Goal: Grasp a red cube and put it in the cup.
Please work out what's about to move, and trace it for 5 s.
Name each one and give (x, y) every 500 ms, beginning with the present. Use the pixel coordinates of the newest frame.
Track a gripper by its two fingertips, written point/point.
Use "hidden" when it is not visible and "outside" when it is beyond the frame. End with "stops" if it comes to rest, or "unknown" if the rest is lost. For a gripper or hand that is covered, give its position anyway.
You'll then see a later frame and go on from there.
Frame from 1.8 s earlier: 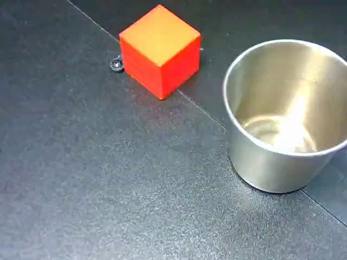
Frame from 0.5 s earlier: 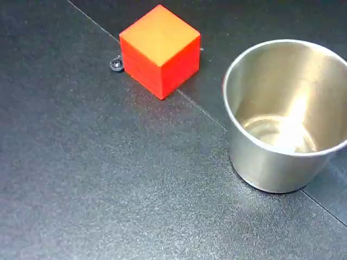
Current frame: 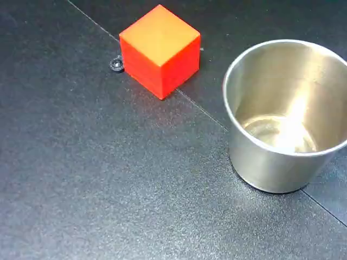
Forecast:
red cube: (160, 52) (160, 52) (160, 52) (160, 52) (160, 52) (160, 52) (160, 52) (160, 52) (163, 51) (178, 41) (158, 3)
green gripper: outside outside outside outside (107, 35)/(202, 0) (94, 58)/(198, 14) (115, 88)/(204, 40) (137, 99)/(208, 52) (135, 87)/(204, 43) (147, 69)/(207, 26) (118, 6)/(179, 2)

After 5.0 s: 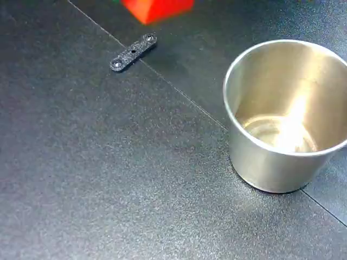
red cube: (156, 0) hidden hidden hidden hidden (310, 77) (309, 76) (301, 89) (286, 119) (284, 124) (284, 123)
green gripper: (115, 0)/(176, 0) outside outside outside outside (280, 111)/(321, 66) (278, 110)/(320, 65) (274, 113)/(320, 64) (266, 123)/(321, 64) outside outside

